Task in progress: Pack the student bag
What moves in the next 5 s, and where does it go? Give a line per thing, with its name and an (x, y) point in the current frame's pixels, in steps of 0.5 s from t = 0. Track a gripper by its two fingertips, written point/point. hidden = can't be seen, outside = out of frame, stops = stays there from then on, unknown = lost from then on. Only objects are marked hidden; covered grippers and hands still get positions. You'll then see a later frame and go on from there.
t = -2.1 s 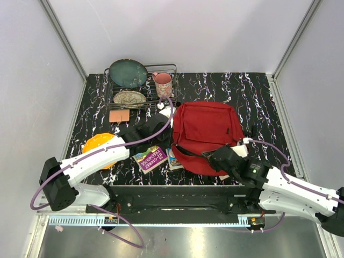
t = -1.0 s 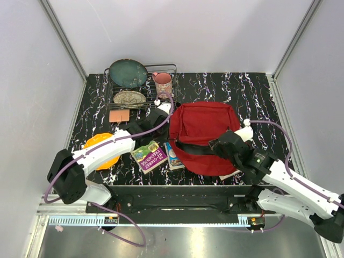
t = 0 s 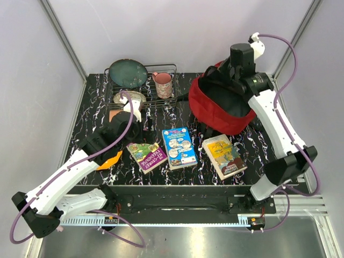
red backpack: (221, 101) (219, 103) (216, 106) stops
yellow and brown book: (224, 156) (224, 156) (224, 156) (224, 156) (224, 157) (224, 157) (219, 158) (219, 159) (219, 158) (217, 158) (214, 156)
robot's left gripper: (136, 130)/(156, 132) (136, 133)/(156, 135) (151, 135)/(169, 139) (183, 150)/(199, 155) (200, 159)/(215, 163) (201, 162)/(216, 166) (202, 164)/(217, 167) (204, 164)/(216, 167) (210, 163)/(218, 165) (211, 164)/(212, 164) (206, 165)/(207, 166)
robot's right gripper: (223, 65)/(223, 65) (206, 101)/(206, 101) (206, 99)/(222, 106) (227, 147)/(243, 156) (232, 150)/(246, 162) (230, 148)/(241, 160) (224, 153)/(234, 165) (224, 152)/(235, 166) (222, 151)/(231, 161) (221, 151)/(229, 162) (220, 152)/(229, 165)

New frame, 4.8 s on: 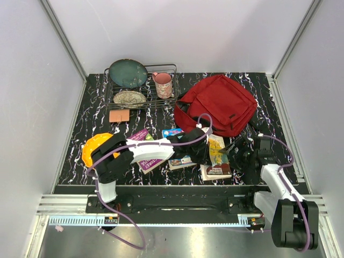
yellow and brown book: (216, 157) (210, 154) (208, 153) (209, 153) (206, 153) (205, 148) (205, 143) (205, 140) (203, 143) (185, 134) (177, 131)
robot's left gripper: (210, 165)/(211, 165) (203, 162)/(204, 162) (203, 161)/(203, 162) (204, 162)/(204, 162) (198, 162)/(200, 162) (186, 146)/(200, 151) (185, 129)/(197, 132) (195, 128)/(201, 131) (196, 132)/(198, 133) (173, 126)/(176, 125) (168, 124)/(172, 122)
robot's right gripper: (220, 151)/(229, 164) (216, 147)/(223, 156) (214, 146)/(220, 155) (210, 147)/(214, 155) (210, 152)/(211, 153) (210, 147)/(210, 148) (210, 140)/(209, 141) (212, 136)/(211, 137) (209, 139)/(209, 140) (211, 133)/(214, 140) (200, 142)/(203, 152)

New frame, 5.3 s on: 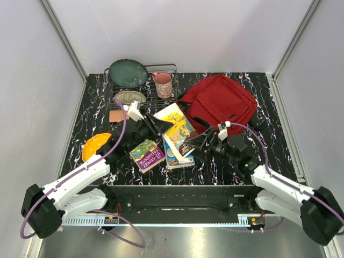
yellow and brown book: (177, 131) (174, 128) (175, 128) (190, 129) (217, 133) (236, 140) (255, 147) (262, 151) (261, 154) (271, 152) (281, 149)
robot's left gripper: (169, 125)/(172, 123) (164, 123)/(167, 121) (165, 124)/(168, 122) (164, 128)/(171, 122) (157, 120)/(173, 120) (179, 104)/(195, 114) (192, 118)/(200, 133) (193, 113)/(200, 126) (195, 114)/(202, 125) (198, 119)/(198, 119) (211, 117)/(211, 117)
robot's right gripper: (185, 142)/(189, 151) (182, 138)/(183, 140) (182, 137)/(184, 140) (185, 135)/(185, 136) (223, 141)/(224, 143) (264, 145)/(265, 148) (262, 154)/(264, 157) (260, 159)/(261, 162) (259, 160)/(261, 163) (259, 160)/(260, 163) (282, 156)/(284, 159)

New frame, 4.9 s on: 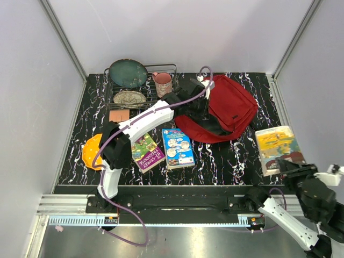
red backpack: (218, 110) (220, 125) (216, 120) (210, 127) (207, 127) (207, 128) (206, 129) (207, 129) (209, 130) (211, 132) (213, 131)
yellow and brown book: (280, 150) (283, 145) (279, 146) (259, 142) (248, 129) (248, 127) (232, 140) (220, 141) (225, 138) (232, 141) (231, 131)
robot's left gripper: (209, 118)/(209, 118) (223, 102)/(223, 102) (219, 84)/(219, 84) (214, 94)/(214, 94) (219, 102)/(219, 102) (212, 100)/(212, 100) (215, 97)/(215, 97) (216, 110)/(216, 110) (215, 113)/(215, 113) (224, 117)/(224, 117) (223, 112)/(223, 112)
robot's right gripper: (278, 158)/(279, 161) (279, 151)/(281, 154) (277, 153)/(279, 156) (253, 145)/(256, 148) (245, 128)/(248, 131) (251, 126)/(255, 128) (232, 150)/(234, 152) (223, 143)/(224, 145) (226, 143)/(227, 146) (236, 139)/(238, 142) (230, 134)/(232, 137)

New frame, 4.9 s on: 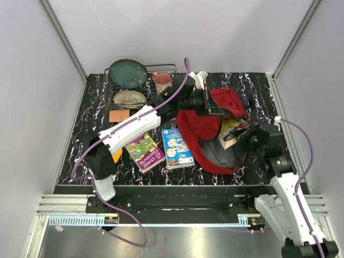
yellow and brown book: (232, 131) (226, 133) (225, 125) hidden hidden hidden (219, 129) (218, 128) hidden hidden hidden
robot's left gripper: (223, 112)/(223, 112) (223, 111)/(223, 111) (224, 111)/(224, 111) (224, 111)/(224, 111) (224, 111)/(224, 111) (222, 110)/(222, 110) (220, 110)/(220, 110) (221, 110)/(221, 110) (220, 111)/(220, 111) (191, 116)/(207, 115) (158, 138)/(175, 138)
robot's right gripper: (232, 132)/(233, 135) (225, 137)/(226, 140) (222, 124)/(223, 127) (211, 122)/(212, 125) (210, 116)/(213, 126) (219, 121)/(224, 134) (217, 137)/(222, 148) (214, 132)/(215, 135) (215, 124)/(219, 134) (230, 143)/(237, 152) (216, 149)/(224, 154)

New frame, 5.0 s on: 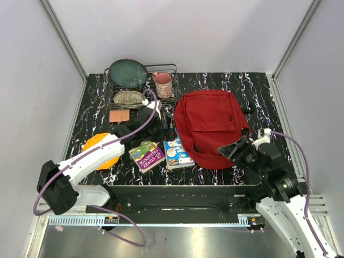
blue book: (178, 148) (178, 148) (178, 148) (178, 148) (178, 148) (178, 148) (178, 148) (177, 147) (176, 146) (175, 143) (178, 126)
robot's left gripper: (159, 135)/(176, 135) (162, 144)/(176, 142) (164, 147)/(177, 145) (162, 147)/(176, 145) (162, 147)/(175, 145) (164, 147)/(177, 145) (164, 149)/(176, 147) (167, 147)/(173, 146) (172, 145)/(175, 145) (169, 141)/(171, 141) (171, 127)/(173, 127)
robot's right gripper: (218, 149)/(226, 155) (209, 151)/(213, 153) (205, 154)/(208, 156) (186, 166)/(192, 167) (184, 157)/(192, 158) (189, 152)/(197, 154) (184, 151)/(192, 154) (183, 152)/(191, 154) (182, 151)/(190, 153) (180, 151)/(191, 155) (186, 142)/(196, 146)

